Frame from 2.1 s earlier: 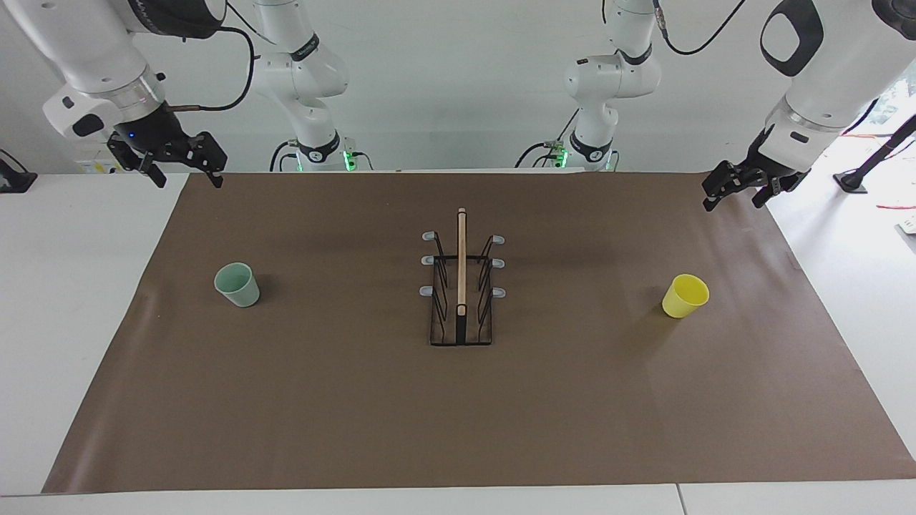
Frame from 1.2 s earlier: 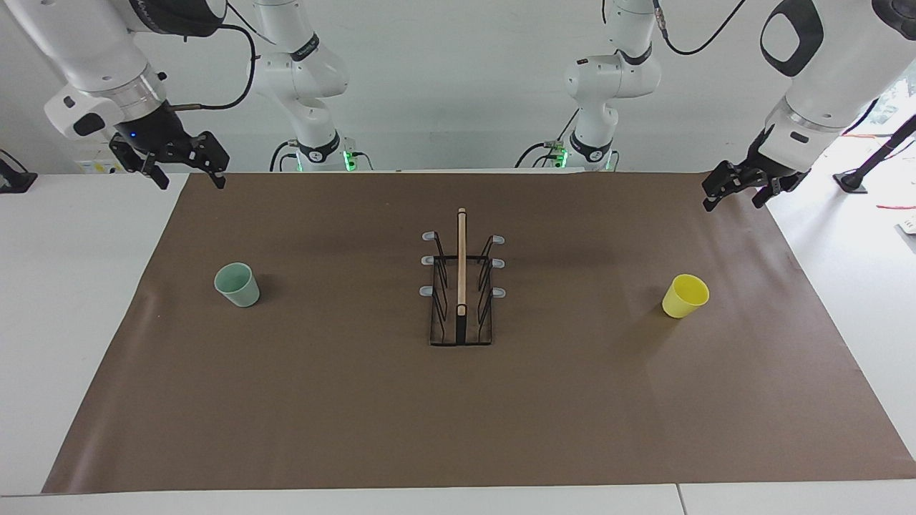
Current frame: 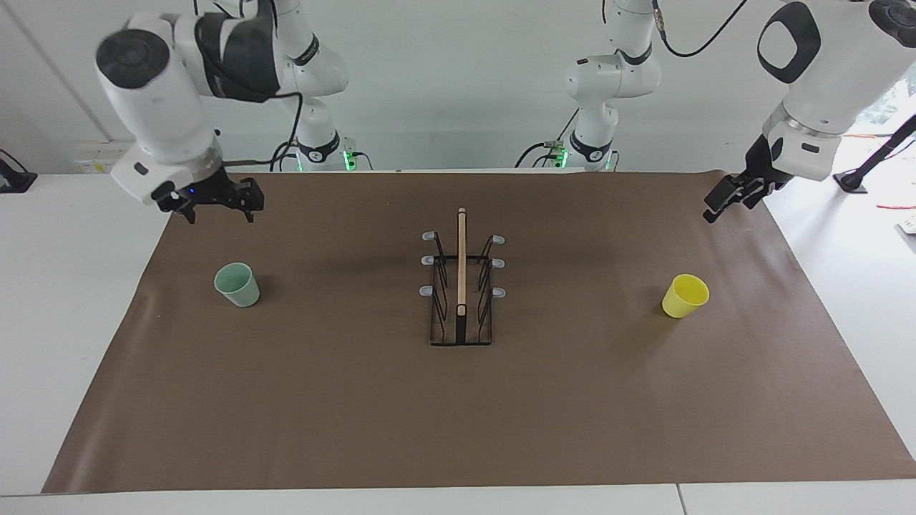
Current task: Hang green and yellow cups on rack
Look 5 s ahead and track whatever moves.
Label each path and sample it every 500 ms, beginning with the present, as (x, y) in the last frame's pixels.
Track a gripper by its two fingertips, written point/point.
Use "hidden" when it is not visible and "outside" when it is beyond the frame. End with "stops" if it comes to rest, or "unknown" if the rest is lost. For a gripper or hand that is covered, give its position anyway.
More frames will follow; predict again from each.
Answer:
green cup: (238, 285) (238, 285) (238, 285) (238, 285) (238, 285) (238, 285) (234, 286) (232, 285) (230, 283) (226, 276) (214, 273)
yellow cup: (686, 296) (686, 296) (686, 296) (686, 296) (686, 296) (686, 296) (702, 300) (681, 271) (648, 237) (592, 230) (547, 228)
robot's left gripper: (712, 218)/(748, 205) (730, 265)/(726, 235) (740, 298)/(716, 264) (718, 311)/(691, 280) (700, 314)/(670, 286) (696, 319)/(664, 293) (706, 325)/(680, 307) (706, 303)/(684, 283) (655, 264)/(650, 243) (594, 253)/(600, 232) (551, 249)/(560, 229)
robot's right gripper: (195, 220)/(249, 219) (219, 271)/(264, 254) (270, 287)/(291, 255) (278, 294)/(284, 259) (274, 305)/(274, 271) (258, 306)/(259, 272) (245, 311)/(245, 277) (236, 309)/(237, 276) (231, 304)/(233, 270) (222, 298)/(228, 271) (208, 296)/(219, 273)

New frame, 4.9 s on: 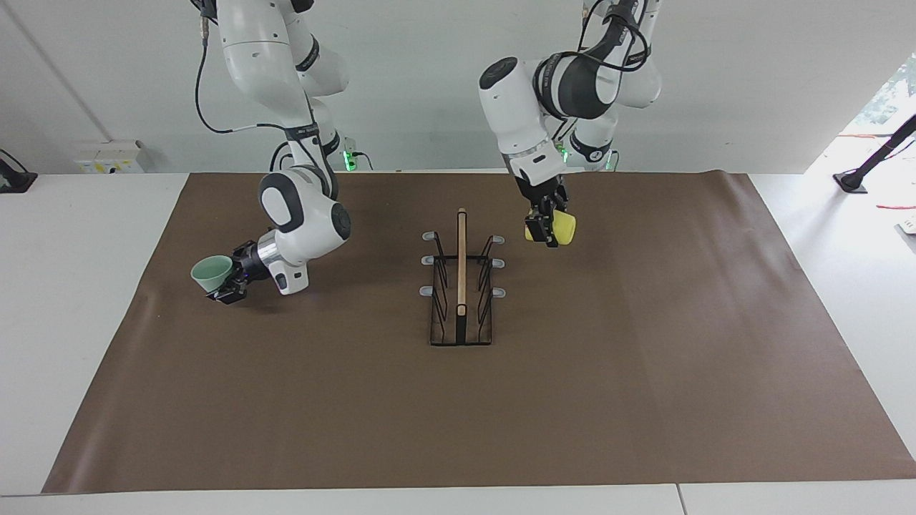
green cup: (215, 275) (213, 267) (212, 263) (235, 252) (276, 234) (320, 218) (390, 207) (430, 213) (433, 227) (434, 234) (434, 238)
yellow cup: (551, 227) (531, 232) (512, 235) (502, 238) (497, 247) stops
robot's left gripper: (556, 247)/(565, 228) (539, 254)/(548, 234) (519, 253)/(527, 234) (507, 253)/(517, 234) (503, 248)/(517, 221) (555, 235)/(577, 205) (614, 239)/(649, 218) (677, 239)/(716, 228) (694, 226)/(735, 219) (698, 207)/(743, 201) (694, 204)/(739, 200)
robot's right gripper: (210, 297)/(218, 274) (200, 280)/(220, 260) (200, 276)/(226, 258) (214, 267)/(244, 250) (266, 255)/(292, 233) (330, 229)/(347, 199) (408, 232)/(423, 198) (437, 233)/(450, 202) (437, 246)/(449, 217) (442, 253)/(454, 225) (436, 254)/(448, 228)

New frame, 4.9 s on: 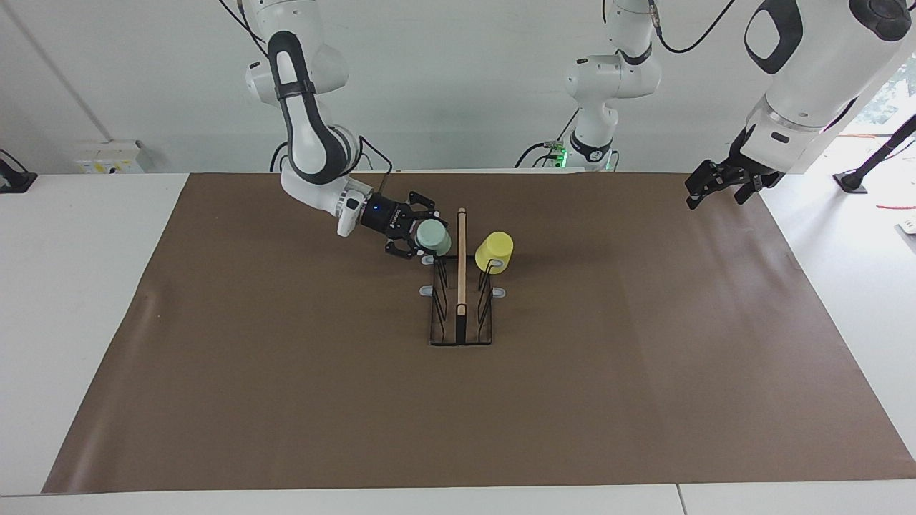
robot's right gripper: (437, 254)/(448, 227) (437, 255)/(449, 229) (436, 254)/(450, 218) (406, 254)/(420, 218) (350, 253)/(361, 215) (271, 249)/(290, 210) (208, 242)/(246, 212) (175, 195)/(226, 180) (180, 185)/(233, 179) (173, 185)/(226, 183) (166, 187)/(219, 185)

